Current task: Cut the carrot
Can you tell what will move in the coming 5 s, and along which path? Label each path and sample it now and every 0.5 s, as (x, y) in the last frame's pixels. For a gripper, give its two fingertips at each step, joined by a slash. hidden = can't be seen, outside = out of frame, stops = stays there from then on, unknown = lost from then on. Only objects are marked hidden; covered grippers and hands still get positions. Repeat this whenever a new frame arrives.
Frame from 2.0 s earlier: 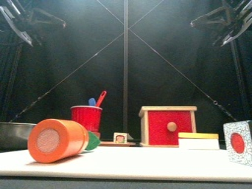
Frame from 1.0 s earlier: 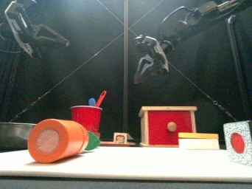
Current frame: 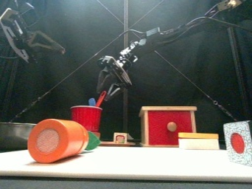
red plastic knife: (95, 110) (97, 104) (99, 97) (101, 90) (110, 62) (119, 54) (124, 51) (125, 53) (127, 54) (123, 63) (106, 86)
red plastic cup: (86, 123) (88, 124) (90, 124) stops
blue plastic utensil: (89, 118) (91, 118) (93, 119) (95, 120) (95, 119) (94, 119) (94, 119) (94, 119) (94, 119) (94, 119) hidden
flat wooden tray: (111, 144) (113, 144) (115, 144) stops
left gripper: (65, 51)/(63, 52) (64, 51)/(63, 53) (64, 52)/(63, 54) (64, 52)/(63, 54) (65, 50)/(64, 52) (72, 32)/(78, 48) (88, 34)/(94, 53) (101, 49)/(99, 61) (104, 62)/(101, 66) (87, 69)/(85, 70) (52, 92)/(53, 92)
right gripper: (97, 93)/(106, 100) (100, 87)/(107, 92) (103, 81)/(108, 83) (105, 75)/(109, 75) (119, 44)/(122, 45) (138, 35)/(141, 36) (149, 32)/(151, 34) (149, 34)/(151, 36) (151, 36)/(153, 38) (157, 51)/(158, 52) (154, 79)/(155, 78)

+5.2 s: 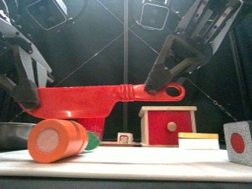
red plastic knife: (96, 99) (92, 98) (91, 99) (92, 102) (93, 114) (95, 127) (97, 133) (98, 120) (104, 87) (128, 74) (185, 92)
orange toy carrot cylinder piece: (54, 140) (54, 140) (54, 140) (54, 140) (57, 140) (51, 140) (42, 140) (49, 140) stops
left gripper: (35, 107)/(37, 106) (28, 107)/(31, 106) (27, 109)/(30, 108) (30, 112)/(33, 111) (27, 127)/(30, 125) (26, 141)/(30, 139) (30, 145)/(33, 143) (41, 123)/(47, 125) (71, 66)/(82, 79) (91, 29)/(106, 49) (94, 24)/(109, 47)
right gripper: (149, 91)/(150, 89) (145, 88)/(146, 86) (142, 88)/(144, 86) (142, 92)/(143, 90) (140, 104)/(142, 102) (140, 117)/(141, 114) (141, 124)/(141, 121) (142, 112)/(143, 109) (147, 82)/(148, 80) (169, 66)/(170, 66) (220, 77)/(221, 77)

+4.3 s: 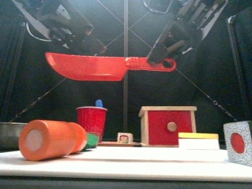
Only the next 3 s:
red plastic knife: (107, 67) (164, 85) (220, 103) (230, 110) (215, 144) (211, 149) (211, 149)
orange toy carrot cylinder piece: (48, 140) (48, 140) (48, 140) (42, 140) (48, 140) (41, 140) (48, 140)
left gripper: (90, 30)/(105, 50) (93, 26)/(107, 48) (96, 21)/(110, 45) (95, 30)/(110, 52) (94, 32)/(109, 54) (87, 35)/(102, 57) (70, 33)/(86, 57)
right gripper: (150, 63)/(152, 62) (201, 73)/(202, 73) (251, 83)/(251, 84) (251, 88)/(251, 89) (251, 138)/(250, 135) (251, 132)/(247, 125) (203, 59)/(199, 84)

